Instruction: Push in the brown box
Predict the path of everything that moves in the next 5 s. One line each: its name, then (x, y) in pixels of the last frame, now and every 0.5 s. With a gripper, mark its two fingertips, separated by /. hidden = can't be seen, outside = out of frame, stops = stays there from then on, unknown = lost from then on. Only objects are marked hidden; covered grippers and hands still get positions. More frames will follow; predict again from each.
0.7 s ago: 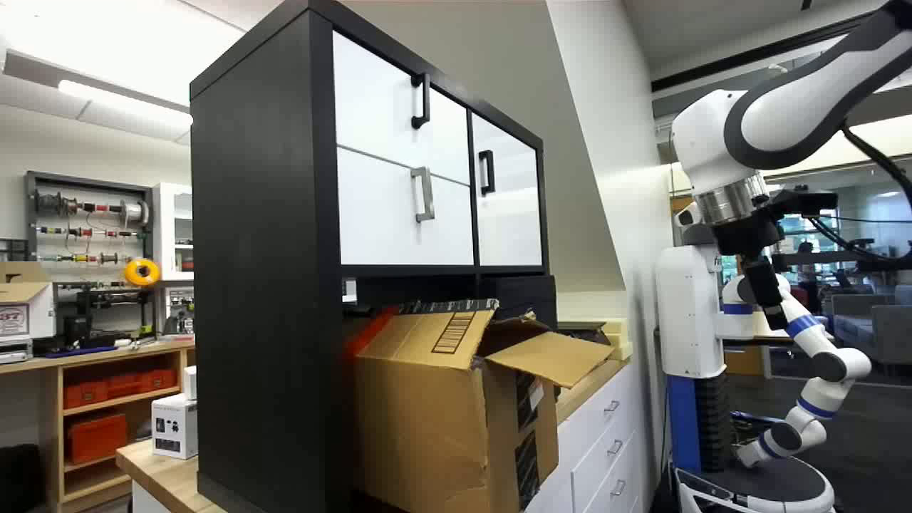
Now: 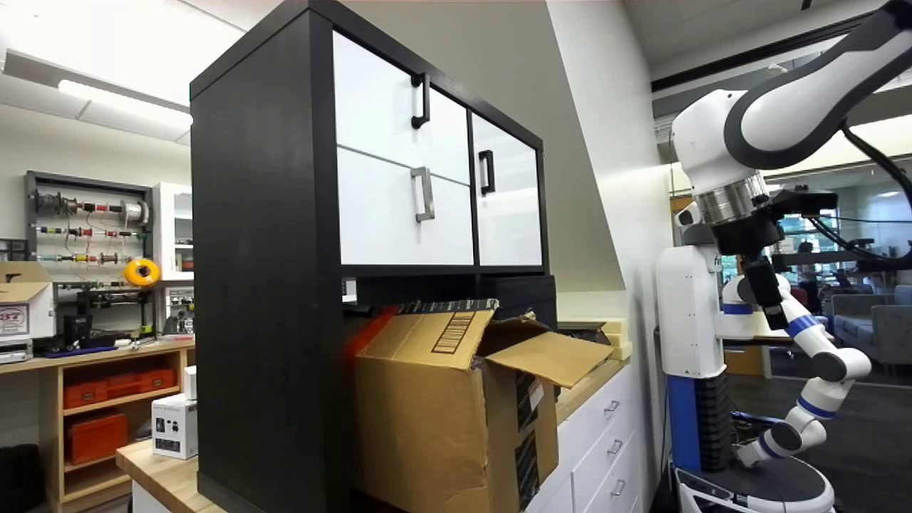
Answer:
brown cardboard box: (450, 409) (450, 409) (450, 409) (450, 409) (450, 409) (450, 409) (450, 409) (450, 409) (445, 409) (434, 409) (418, 409)
gripper: (770, 308)/(778, 327) (768, 309)/(776, 327) (742, 314)/(745, 330) (708, 312)/(709, 324) (670, 317)/(661, 328) (637, 356)/(618, 371) (616, 401)/(599, 412) (579, 436)/(573, 439) (540, 436)/(540, 436) (517, 437)/(516, 437) (481, 432)/(480, 432)

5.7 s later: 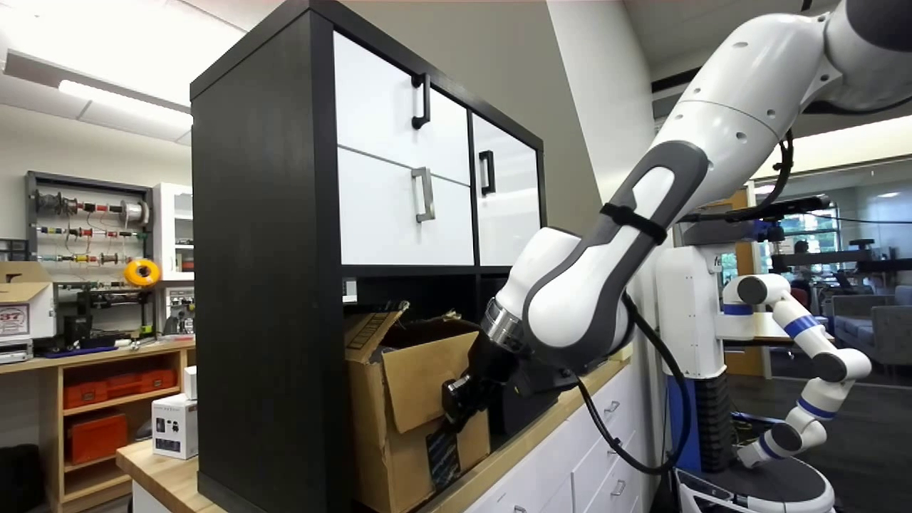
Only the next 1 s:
gripper: (454, 429)/(447, 431) (494, 405)/(471, 414) (537, 352)/(510, 362)

